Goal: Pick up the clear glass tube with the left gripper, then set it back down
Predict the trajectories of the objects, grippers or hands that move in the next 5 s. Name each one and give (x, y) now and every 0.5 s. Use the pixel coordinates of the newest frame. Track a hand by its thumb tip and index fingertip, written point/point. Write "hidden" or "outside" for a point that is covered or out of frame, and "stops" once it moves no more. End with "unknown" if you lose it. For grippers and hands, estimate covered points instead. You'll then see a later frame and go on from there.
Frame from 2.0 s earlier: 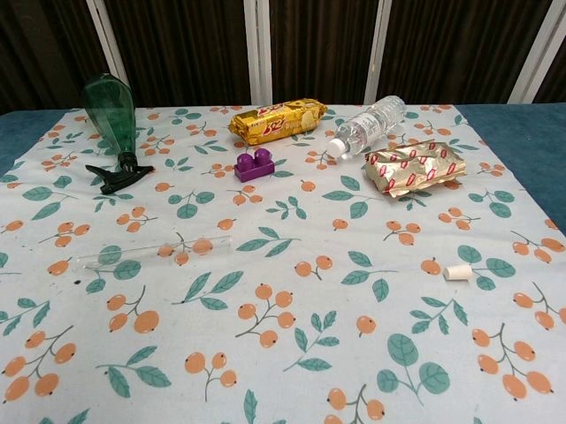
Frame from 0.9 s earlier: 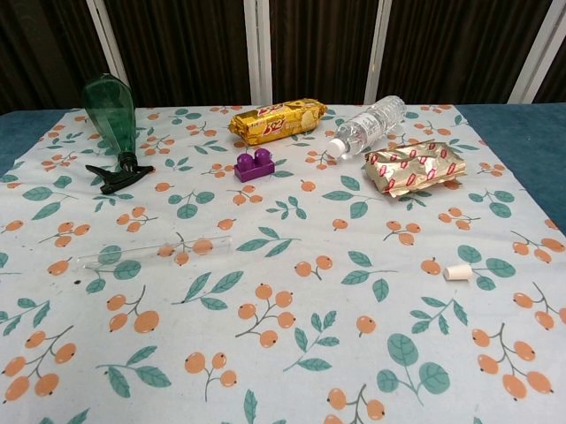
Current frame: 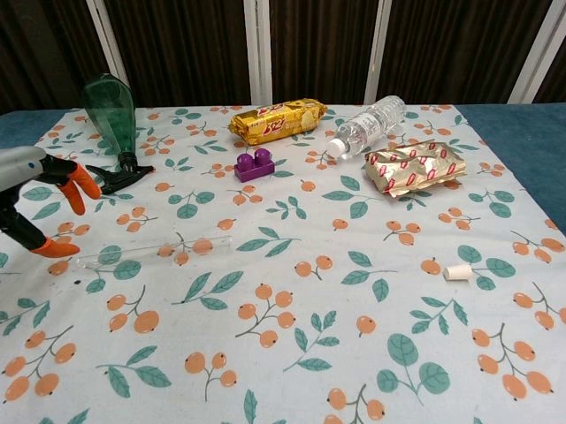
clear glass tube: (155, 254) (155, 254) (155, 254) (155, 254) (155, 254) (157, 256) (177, 223) (184, 197) (176, 191) (197, 160) (217, 124)
left robot hand: (78, 250)/(80, 213) (128, 256)/(124, 231) (144, 267)/(137, 245) (151, 265)/(141, 247) (154, 263)/(142, 248) (157, 264)/(144, 249) (174, 232)/(165, 218) (178, 207)/(167, 198) (168, 202)/(159, 195) (187, 171)/(180, 166) (204, 139)/(197, 133)
right robot hand: outside outside outside outside outside outside outside outside outside (557, 242)/(532, 127) (506, 265)/(482, 208)

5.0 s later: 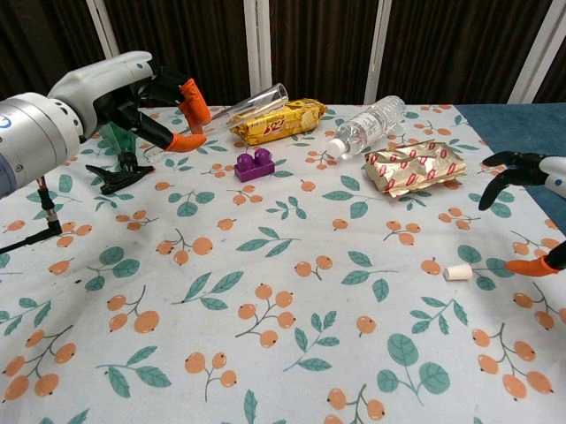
clear glass tube: (217, 124) (206, 117) (208, 117) (205, 114) (203, 111) (200, 109) (199, 112) (219, 132) (250, 153) (273, 157) (277, 159)
white rubber stopper: (458, 272) (458, 272) (458, 272) (458, 271) (457, 270) (456, 269) (453, 264) (460, 195) (457, 107) (429, 70) (399, 88)
left robot hand: (204, 139)/(197, 133) (195, 132)/(187, 126) (195, 132)/(187, 126) (193, 128)/(185, 123) (191, 124)/(183, 120) (189, 122)/(181, 118) (188, 126)/(180, 121) (209, 146)/(200, 141) (243, 166)/(232, 161) (270, 168)/(256, 163) (274, 169)/(262, 164)
right robot hand: (506, 265)/(482, 208) (482, 285)/(459, 240) (477, 290)/(463, 256) (473, 287)/(466, 260) (467, 277)/(462, 258) (464, 276)/(456, 255) (461, 270)/(454, 253) (467, 203)/(462, 185) (465, 115)/(460, 95) (438, 78)/(432, 57) (409, 95)/(401, 76)

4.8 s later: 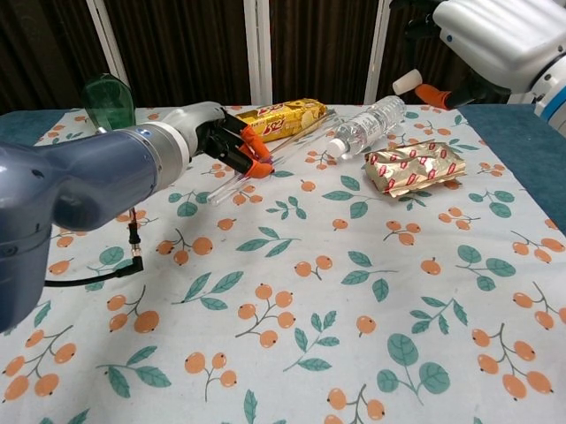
clear glass tube: (274, 158) (281, 160) (279, 164) (280, 168) (282, 169) (285, 171) (288, 170) (289, 167) (282, 168) (276, 193) (256, 224)
white rubber stopper: (408, 82) (386, 97) (368, 106) (358, 114) (356, 118) (354, 122) (354, 124) (360, 132) (356, 157) (352, 199) (332, 234)
left robot hand: (272, 169)/(259, 163) (278, 170)/(267, 164) (275, 176)/(268, 167) (277, 178)/(271, 170) (278, 178)/(272, 170) (281, 180)/(275, 171) (286, 179)/(279, 170) (289, 173)/(283, 164) (283, 172)/(273, 163) (276, 196)/(264, 189) (255, 228)/(246, 217)
right robot hand: (417, 89)/(411, 69) (397, 104)/(386, 87) (378, 112)/(369, 94) (367, 121)/(358, 102) (365, 124)/(356, 106) (363, 128)/(354, 110) (363, 130)/(354, 112) (366, 128)/(344, 97) (383, 127)/(345, 67) (419, 122)/(378, 49) (440, 118)/(403, 45)

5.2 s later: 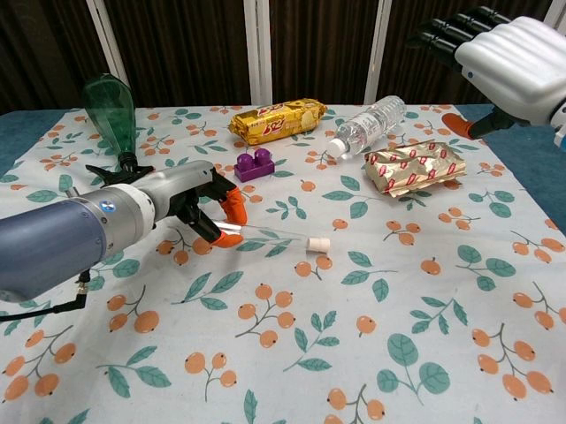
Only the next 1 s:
clear glass tube: (243, 235) (238, 247) (238, 247)
left robot hand: (241, 238)/(234, 225) (220, 226)/(217, 200) (148, 193)/(149, 129)
right robot hand: (443, 117)/(408, 43) (451, 115)/(418, 34) (513, 149)/(510, 44)

